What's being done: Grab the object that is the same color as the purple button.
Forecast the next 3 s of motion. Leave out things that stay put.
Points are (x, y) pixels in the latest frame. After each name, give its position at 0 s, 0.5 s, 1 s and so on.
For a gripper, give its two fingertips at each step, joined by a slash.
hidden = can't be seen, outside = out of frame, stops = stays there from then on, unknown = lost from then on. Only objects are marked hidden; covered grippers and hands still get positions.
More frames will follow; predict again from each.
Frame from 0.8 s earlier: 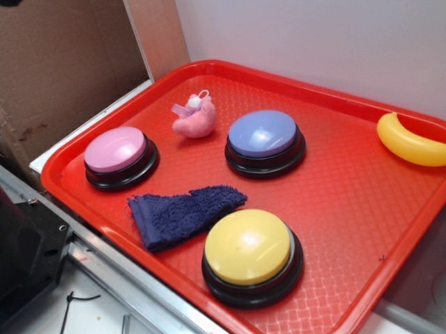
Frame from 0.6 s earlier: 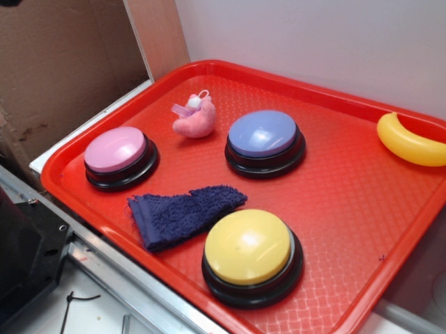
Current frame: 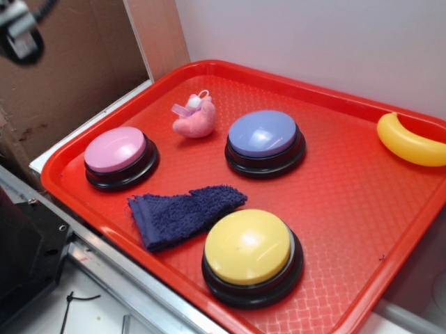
dark blue cloth: (182, 216) (182, 216) (182, 216) (182, 216) (182, 214) (163, 190) (152, 175)
robot's right gripper: (10, 34)/(38, 53) (102, 113)/(104, 146) (171, 172)/(175, 214) (191, 195)/(190, 236) (195, 204)/(195, 226) (181, 202)/(182, 213) (154, 126)/(161, 135)

